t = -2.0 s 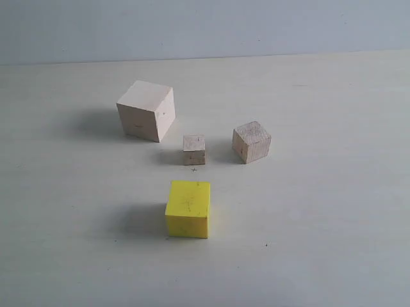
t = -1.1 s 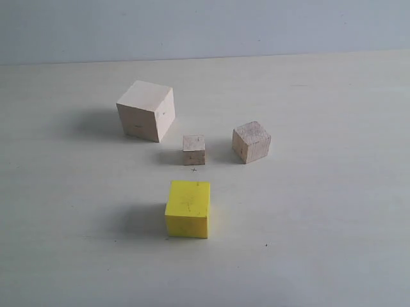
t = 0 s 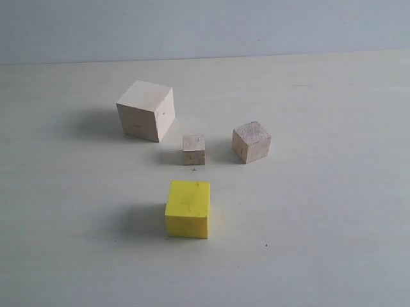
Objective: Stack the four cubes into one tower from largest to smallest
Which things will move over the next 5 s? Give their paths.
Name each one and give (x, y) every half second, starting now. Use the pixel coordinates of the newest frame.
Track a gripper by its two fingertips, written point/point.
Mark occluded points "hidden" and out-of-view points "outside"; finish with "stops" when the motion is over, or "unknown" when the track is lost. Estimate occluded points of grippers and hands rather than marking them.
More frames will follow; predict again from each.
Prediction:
large pale wooden cube: (146, 111) (146, 111) (146, 111) (146, 111) (146, 111) (146, 111) (146, 111) (158, 113) (182, 115) stops
robot's left gripper: outside outside (10, 52)/(11, 52) (34, 48)/(34, 49) (65, 84)/(65, 84) (79, 54)/(80, 54) (118, 79)/(119, 79) (155, 104)/(155, 104) (162, 108)/(162, 108) (165, 34)/(165, 34) (186, 77)/(186, 77)
robot's right gripper: outside outside (379, 91)/(380, 91) (367, 103)/(367, 103) (363, 119)/(363, 119) (367, 125)/(367, 125) (371, 123)/(371, 123) (371, 124)/(371, 124) (372, 129)/(373, 129) stops

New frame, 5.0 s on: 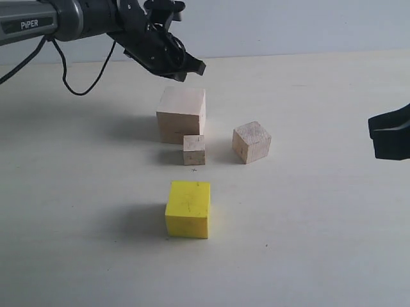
large pale wooden cube: (182, 115) (184, 124) (188, 137) (189, 142) (190, 146) stops
small wooden cube: (194, 150) (196, 155) (198, 170) (199, 176) (199, 180) (199, 181) (199, 182) (199, 183) (199, 183) hidden hidden
robot's left gripper: (186, 77)/(186, 77) (190, 96)/(190, 96) (198, 111)/(199, 111) (197, 111)/(198, 111) (199, 116)/(199, 116) (196, 120)/(196, 120) (190, 100)/(190, 100) outside outside outside outside
robot's right gripper: (373, 129)/(373, 129) (373, 129)/(373, 129) (375, 128)/(376, 128) (376, 130)/(376, 130) (376, 130)/(376, 130) (376, 132)/(377, 132) (376, 132)/(377, 132) (371, 135)/(371, 135) (300, 180)/(300, 180) (213, 220)/(213, 220) (183, 209)/(183, 209)

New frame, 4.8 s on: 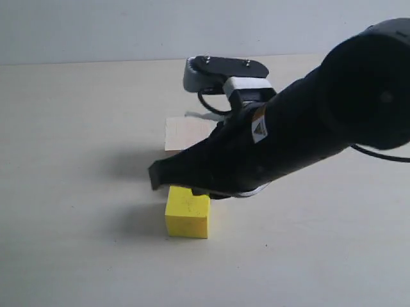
yellow cube: (188, 209) (188, 209) (188, 209) (188, 209) (188, 209) (188, 209) (185, 210) (184, 210) (184, 210) (188, 213) (186, 186)
robot's right gripper: (195, 188)/(195, 188) (191, 199)/(191, 199) (150, 195)/(205, 186) (158, 191)/(219, 188) (158, 185)/(215, 188) (157, 197)/(213, 198) (158, 200)/(206, 200) (158, 200)/(206, 200) (159, 200)/(207, 201) (164, 208)/(207, 207) (160, 195)/(207, 190)

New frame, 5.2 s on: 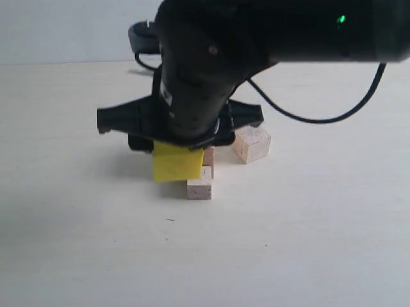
yellow cube: (179, 154) (194, 98) (190, 122) (190, 121) stops
robot's right gripper: (149, 147)/(199, 145) (168, 91)/(214, 92) (168, 118)/(209, 115) (170, 110)/(211, 108) (169, 110)/(209, 109) (166, 117)/(206, 115) (166, 117)/(206, 116) (157, 113)/(207, 113) (194, 81)/(248, 70) (222, 87)/(265, 62) (244, 120)/(283, 102)

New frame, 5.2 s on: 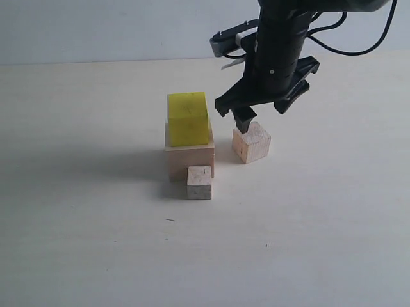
medium wooden cube: (252, 142) (252, 142) (252, 142) (252, 142) (252, 142) (267, 110) (218, 63) (198, 67) (191, 77) (191, 81) (188, 90)
robot's right gripper: (240, 128)/(277, 111) (238, 135)/(273, 123) (232, 128)/(267, 122) (231, 130)/(264, 123) (235, 144)/(263, 137) (249, 108)/(280, 104) (184, 49)/(225, 56) (165, 64)/(205, 69) (169, 71)/(208, 75) (169, 75)/(207, 79) (166, 86)/(204, 90)

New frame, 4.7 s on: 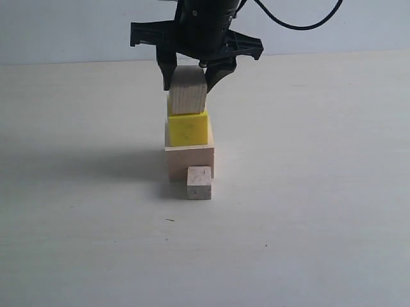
medium wooden cube: (188, 90) (188, 91) (189, 91) (189, 92) (186, 93) (186, 93) (183, 94) (181, 93) stops
robot's right gripper: (166, 84)/(204, 88) (166, 86)/(204, 90) (167, 86)/(205, 89) (166, 86)/(205, 89) (164, 86)/(203, 90) (163, 86)/(207, 90) (157, 86)/(201, 92) (149, 63)/(194, 71) outside/(205, 5) (124, 71)/(124, 71) (147, 82)/(147, 82)

